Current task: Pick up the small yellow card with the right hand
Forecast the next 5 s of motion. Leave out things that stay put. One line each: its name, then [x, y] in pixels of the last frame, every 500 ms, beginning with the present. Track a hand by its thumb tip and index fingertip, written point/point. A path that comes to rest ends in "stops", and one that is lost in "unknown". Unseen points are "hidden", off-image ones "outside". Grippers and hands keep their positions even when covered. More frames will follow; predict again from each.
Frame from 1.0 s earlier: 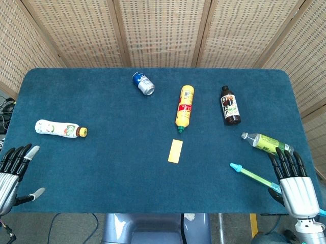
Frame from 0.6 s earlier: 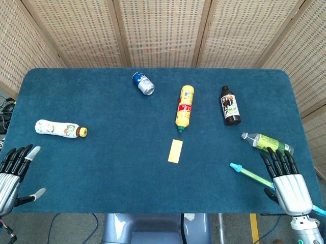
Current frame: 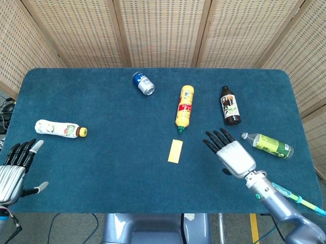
left robot hand: [48, 182]/[43, 141] [48, 177]/[42, 136] stops
right robot hand: [223, 170]/[203, 140] [185, 168]/[167, 145] [170, 166]/[156, 147] [169, 161]/[157, 146] [169, 157]/[159, 145] [171, 154]/[162, 142] [171, 155]/[162, 148] [170, 154]/[161, 147] [171, 149]/[164, 144] [172, 149]/[166, 145] [173, 149]/[167, 146]

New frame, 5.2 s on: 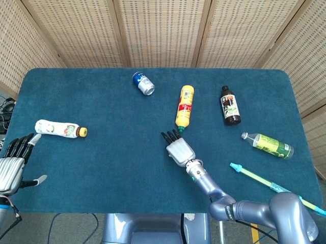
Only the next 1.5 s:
small yellow card: [176, 149] [181, 139] [179, 139] [154, 174]
right robot hand: [173, 149]/[167, 145] [182, 136]/[177, 129] [184, 138]/[181, 133] [163, 170]/[160, 166]

